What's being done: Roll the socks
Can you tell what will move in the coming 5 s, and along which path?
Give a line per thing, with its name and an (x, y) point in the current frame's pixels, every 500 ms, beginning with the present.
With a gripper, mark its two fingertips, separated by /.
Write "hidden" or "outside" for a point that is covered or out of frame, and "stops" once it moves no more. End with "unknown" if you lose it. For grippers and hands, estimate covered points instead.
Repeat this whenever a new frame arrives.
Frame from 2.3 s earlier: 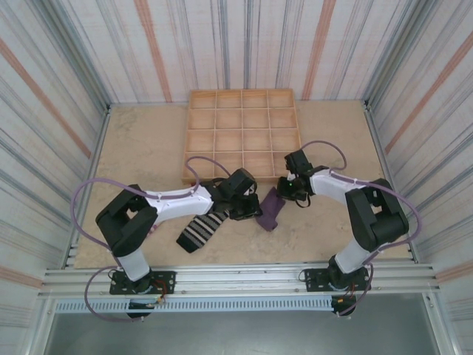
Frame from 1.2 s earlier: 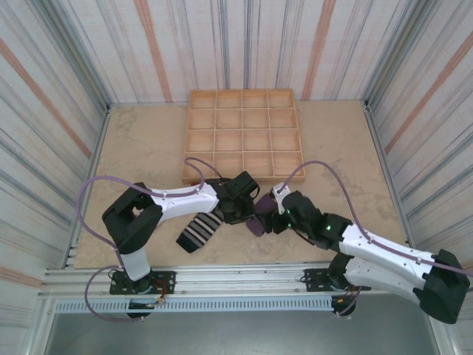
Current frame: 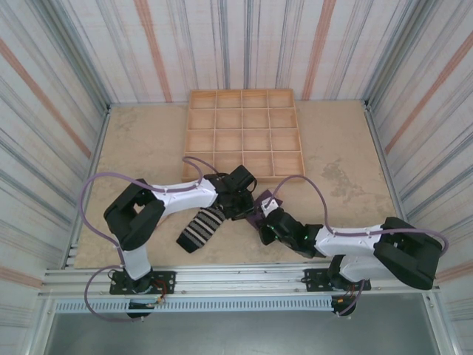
purple sock: (264, 208) (265, 206) (266, 204) (266, 205) (264, 208) (265, 210) (268, 211) (270, 210) stops
robot's left gripper: (246, 217)/(255, 213) (243, 215)/(258, 209) (243, 212)/(256, 206) (253, 208)/(256, 206) (253, 212)/(255, 211) (254, 215)/(256, 214) (254, 215)/(256, 213) (248, 218)/(263, 211) (251, 210)/(265, 205) (262, 209)/(275, 206) (256, 208)/(269, 205)
robot's right gripper: (258, 222)/(259, 222) (261, 219)/(262, 219) (260, 215)/(261, 215) (261, 215)/(263, 215) (265, 210)/(280, 212) (253, 226)/(269, 216) (257, 223)/(267, 217) (266, 221)/(268, 220) (274, 217)/(276, 217) (272, 216)/(273, 217) (271, 216)/(272, 217)

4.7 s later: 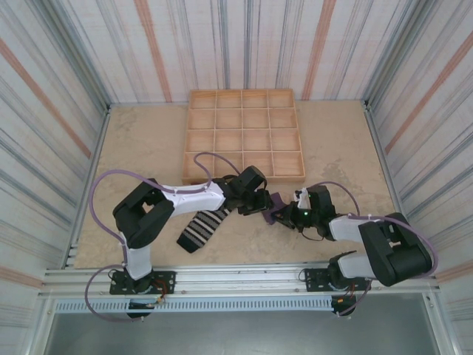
robot's left gripper: (259, 209)/(273, 205) (258, 208)/(268, 205) (264, 205)/(268, 204) (257, 209)/(261, 209) (257, 213)/(262, 212) (258, 212)/(262, 211) (254, 214)/(270, 210) (258, 208)/(272, 204) (260, 212)/(270, 209) (264, 208)/(266, 208) (261, 210)/(263, 210)
robot's right gripper: (272, 216)/(273, 217) (271, 216)/(272, 217) (275, 212)/(282, 219) (270, 213)/(287, 210) (259, 222)/(275, 214) (262, 217)/(268, 214) (270, 218)/(272, 218) (278, 216)/(279, 217) (273, 216)/(274, 217) (269, 209)/(280, 214) (266, 218)/(280, 217)

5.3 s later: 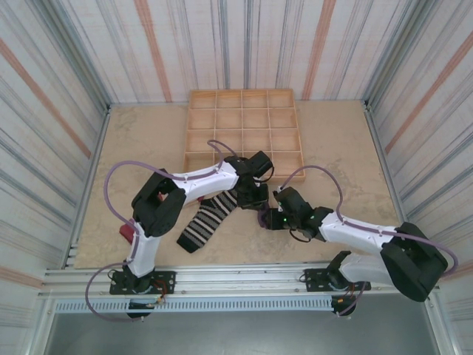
purple sock: (267, 214) (270, 213) (274, 211) (277, 211) (282, 211) (282, 211) (281, 210) (281, 196) (281, 178) (281, 160) (281, 162)
robot's left gripper: (261, 210)/(263, 210) (256, 210)/(269, 207) (262, 209)/(273, 207) (273, 208)/(276, 208) (278, 208)/(281, 207) (278, 208)/(281, 207) (277, 208)/(281, 207) (267, 206)/(281, 203) (237, 187)/(257, 183) (204, 202)/(224, 197) (207, 210)/(226, 207)
robot's right gripper: (264, 218)/(274, 217) (273, 216)/(275, 217) (276, 215)/(277, 217) (276, 215)/(281, 220) (280, 207)/(296, 215) (281, 211)/(297, 218) (279, 214)/(285, 216) (287, 208)/(291, 210) (286, 173)/(289, 174) (280, 164)/(283, 165) (279, 166)/(282, 168)

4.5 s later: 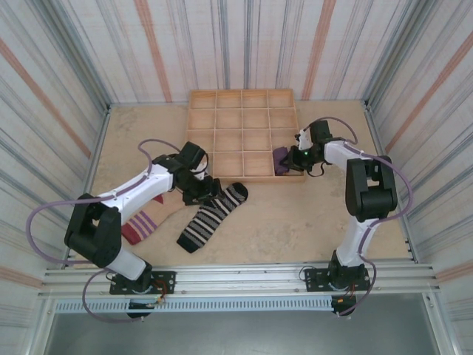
black and white striped sock: (211, 217) (211, 217) (211, 217) (211, 217) (221, 217) (245, 217) (256, 214) stops
robot's left gripper: (204, 203)/(223, 198) (207, 210)/(226, 207) (209, 213)/(225, 211) (209, 211)/(223, 210) (216, 214)/(226, 213) (244, 215)/(254, 215) (258, 210)/(275, 208) (230, 210)/(250, 206) (211, 228)/(228, 221) (215, 238)/(230, 228) (228, 234)/(233, 230)
robot's right gripper: (280, 164)/(283, 165) (279, 166)/(282, 168) (279, 167)/(282, 169) (277, 168)/(290, 172) (277, 161)/(299, 166) (269, 199)/(291, 202) (279, 199)/(301, 204) (271, 206)/(294, 208) (265, 214)/(288, 212) (261, 219)/(285, 215) (258, 230)/(279, 222)

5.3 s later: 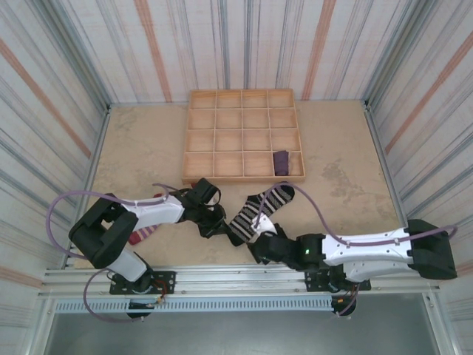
black and white striped sock: (258, 212) (258, 212) (259, 212) (264, 208) (266, 208) stops
robot's left gripper: (230, 232)/(230, 231) (231, 231)/(231, 230) (231, 231)/(232, 231) (225, 228)/(237, 217) (225, 224)/(234, 219) (227, 223)/(236, 220) (236, 218)/(242, 215) (237, 215)/(238, 214) (236, 219)/(238, 219) (240, 221)/(241, 220) (240, 220)/(241, 220)
robot's right gripper: (249, 243)/(265, 229) (234, 248)/(246, 232) (237, 237)/(242, 231) (241, 228)/(241, 228) (243, 228)/(243, 228) (242, 226)/(243, 226) (244, 225)/(244, 226) (242, 219)/(250, 221) (250, 230)/(264, 222) (246, 239)/(257, 226) (249, 230)/(250, 230)

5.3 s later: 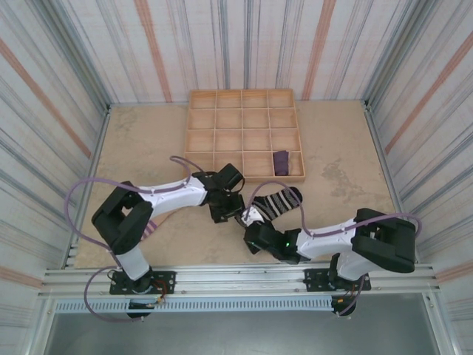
black and white striped sock: (270, 208) (274, 211) (279, 214) (282, 216) (280, 216) (276, 215) (276, 218) (276, 220) (281, 222) (283, 224) (284, 226)
robot's left gripper: (228, 220)/(245, 213) (228, 217)/(243, 211) (241, 218)/(251, 215) (249, 218)/(257, 216) (256, 218)/(260, 217) (248, 214)/(250, 214) (246, 221)/(247, 220) (245, 221)/(248, 220) (236, 218)/(253, 213) (260, 201)/(274, 202) (262, 215)/(274, 216)
robot's right gripper: (248, 228)/(248, 228) (250, 226)/(251, 226) (256, 228)/(256, 228) (259, 228)/(259, 228) (262, 227)/(262, 228) (263, 214)/(276, 217) (247, 240)/(260, 228) (251, 231)/(251, 231) (262, 235)/(263, 234) (270, 237)/(271, 237) (272, 238)/(273, 238)

